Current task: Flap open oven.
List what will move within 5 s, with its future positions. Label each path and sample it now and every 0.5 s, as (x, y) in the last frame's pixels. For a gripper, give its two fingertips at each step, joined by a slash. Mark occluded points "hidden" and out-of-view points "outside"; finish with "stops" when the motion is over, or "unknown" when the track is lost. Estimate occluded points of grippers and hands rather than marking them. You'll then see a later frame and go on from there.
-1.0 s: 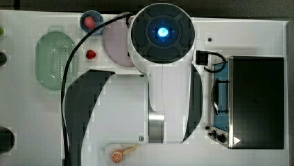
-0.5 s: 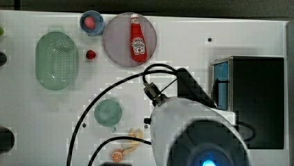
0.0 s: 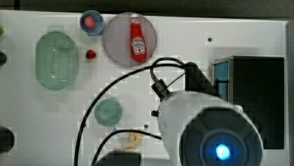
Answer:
blue oven door with black handle: (221, 96) (221, 96) (221, 96) (221, 96) (221, 96) (221, 96) (220, 96) (219, 95) (207, 95) (198, 95) (195, 94)
gripper: (178, 115)/(164, 94) (177, 110)/(170, 101) (204, 108)/(196, 102) (238, 105)/(229, 103) (234, 102)/(227, 100) (229, 103)/(221, 102) (229, 102)/(221, 102) (218, 99)/(211, 99) (200, 96)/(193, 96) (182, 98)/(177, 98) (178, 99)/(173, 99)

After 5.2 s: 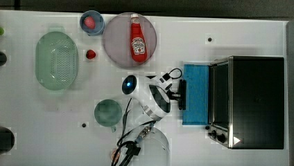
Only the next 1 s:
gripper: (179, 98)/(173, 98) (166, 85)/(160, 81) (165, 85)/(158, 78)

